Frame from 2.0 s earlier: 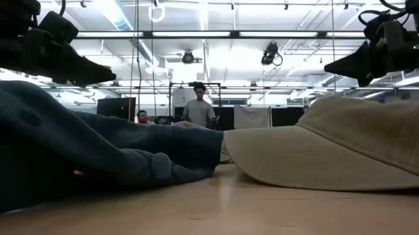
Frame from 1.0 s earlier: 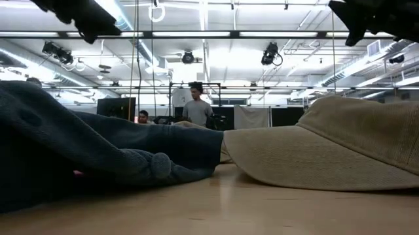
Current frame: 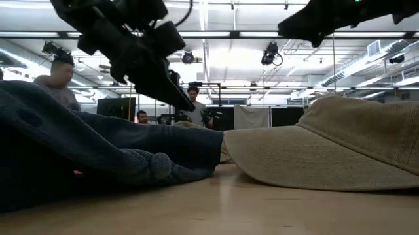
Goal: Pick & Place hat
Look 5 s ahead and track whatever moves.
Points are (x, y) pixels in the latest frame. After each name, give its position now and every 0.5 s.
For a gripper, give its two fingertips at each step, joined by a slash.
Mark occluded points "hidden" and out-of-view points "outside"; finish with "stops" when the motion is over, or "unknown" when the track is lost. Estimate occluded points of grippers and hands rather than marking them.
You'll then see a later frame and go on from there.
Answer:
tan baseball cap: (182, 144) (182, 145) (172, 117) (150, 118) (129, 118) (111, 119) hidden hidden hidden hidden hidden
robot's left gripper: (195, 111)/(190, 110) (189, 138)/(184, 139) (180, 103)/(180, 103) (139, 53)/(139, 53) (110, 92)/(110, 92) (114, 121)/(114, 121) (120, 137)/(118, 137) (134, 118)/(127, 120) (110, 80)/(104, 75) (1, 76)/outside outside
robot's right gripper: (277, 28)/(276, 34) (269, 54)/(269, 59) (270, 56)/(270, 61) (270, 57)/(270, 61) (270, 57)/(270, 61) (271, 59)/(271, 63) (272, 61)/(272, 65) (272, 62)/(273, 66) (277, 70)/(277, 74) stops

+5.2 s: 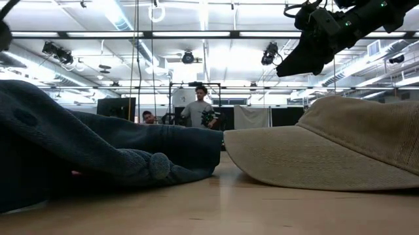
tan baseball cap: hidden hidden (21, 81) (93, 66) (116, 79) (118, 109) (119, 121) (120, 127) stops
tan baseball cap: (340, 144) (348, 145) (353, 145) (353, 145) (353, 145) (353, 145) (353, 145) (353, 145) (353, 145) (353, 145) (338, 139)
dark blue baseball cap: (95, 147) (102, 147) (107, 148) (107, 148) (107, 148) (107, 148) (107, 148) (107, 148) (107, 148) (107, 148) (100, 148)
robot's left gripper: outside outside outside (108, 38)/(109, 38) (118, 57)/(118, 57) (110, 90)/(110, 90) (98, 113)/(101, 114) (115, 87)/(123, 91) (156, 64)/(162, 65) (169, 55)/(174, 53) (170, 55)/(174, 52)
robot's right gripper: (277, 70)/(277, 74) (276, 69)/(277, 73) (276, 69)/(277, 73) (276, 69)/(277, 73) (277, 70)/(277, 74) (277, 70)/(277, 74) (276, 69)/(277, 73) (271, 49)/(270, 56) (312, 36)/(303, 46) (362, 123)/(347, 127) (352, 128)/(349, 128)

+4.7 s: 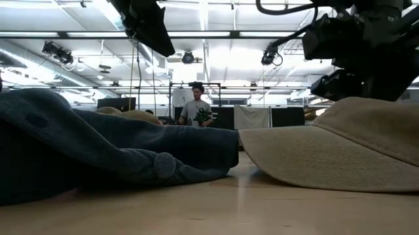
tan baseball cap: (354, 146) (327, 134) (275, 121) (253, 110) (255, 110) (215, 111) (150, 46) (117, 93) (118, 104) (118, 110) (117, 112)
dark blue baseball cap: (107, 148) (95, 148) (88, 148) stops
robot's left gripper: (169, 55)/(174, 53) (178, 49)/(181, 42) (228, 52)/(232, 40) (233, 83)/(240, 80) (235, 84)/(236, 84) (206, 86)/(206, 86) (147, 30)/(148, 30) (116, 78)/(116, 78) (111, 98)/(111, 98) (101, 115)/(103, 115) (115, 89)/(122, 89)
robot's right gripper: (365, 127)/(349, 132) (343, 122)/(341, 122) (257, 74)/(257, 74) (238, 68)/(238, 68) (234, 65)/(234, 65) (254, 85)/(253, 85) (256, 86)/(255, 87) (252, 83)/(251, 84) stops

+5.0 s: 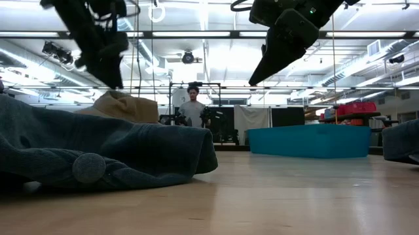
robot's left gripper: (115, 89)/(122, 89) (109, 108)/(112, 108) (98, 141)/(98, 141) (109, 125)/(110, 125) (140, 91)/(142, 88) (133, 124)/(134, 124) (135, 142)/(135, 142) (142, 111)/(146, 111) (150, 95)/(154, 94) stops
robot's right gripper: (251, 82)/(250, 84) (250, 82)/(249, 83) (249, 81)/(248, 82) (247, 80)/(247, 81) (248, 80)/(247, 82) (247, 79)/(246, 81) (250, 82)/(250, 84) (302, 64)/(298, 72) outside outside outside

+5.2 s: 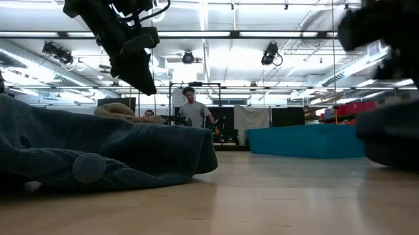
dark blue baseball cap: (88, 148) (88, 148) (88, 148) (88, 148) (88, 148) (88, 148) (88, 148) (88, 148) (100, 145) (114, 141) (148, 121)
dark blue baseball cap: (401, 136) (316, 54) (290, 91) (304, 124) (313, 132) (317, 138) hidden hidden hidden hidden hidden
blue plastic bin: (309, 141) (309, 141) (309, 141) (316, 141) (322, 141) stops
robot's left gripper: (151, 94)/(155, 93) (151, 94)/(155, 93) (151, 94)/(155, 93) (151, 94)/(155, 93) (151, 94)/(155, 93) (158, 89)/(161, 85) (134, 53)/(126, 37) (124, 113)/(114, 105) (129, 144)/(114, 142) (149, 138)/(148, 138) (184, 97)/(185, 96)
robot's right gripper: outside (310, 40)/(310, 40) (284, 83)/(284, 83) (289, 126)/(289, 125) (295, 132)/(292, 127) (285, 107)/(282, 99) (261, 75)/(257, 77) (261, 72)/(257, 75) (261, 72)/(257, 75) (257, 69)/(254, 72) (242, 36)/(240, 46)

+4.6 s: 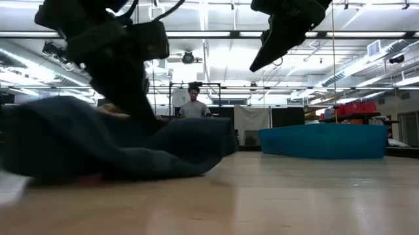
dark blue baseball cap: (117, 140) (156, 117) (196, 93) (215, 81) (219, 78) (225, 85) (252, 87) (296, 77) (315, 92) (301, 105) (301, 91)
robot's left gripper: (156, 132)/(156, 131) (188, 94)/(189, 93) (205, 74)/(206, 73) (208, 69)/(209, 68) (212, 60)/(213, 59) (212, 60)/(213, 59) (212, 65)/(219, 58) (210, 68)/(218, 61) (210, 69)/(217, 63) (208, 72)/(216, 66) (204, 79)/(212, 74)
robot's right gripper: (255, 66)/(252, 70) (234, 24)/(232, 36) (215, 58)/(219, 61) (215, 61)/(220, 64) (213, 63)/(216, 67) (220, 72)/(220, 72) (249, 84)/(249, 84) (309, 57)/(309, 57) (333, 87)/(333, 87) (317, 106)/(316, 106) (319, 80)/(318, 79)

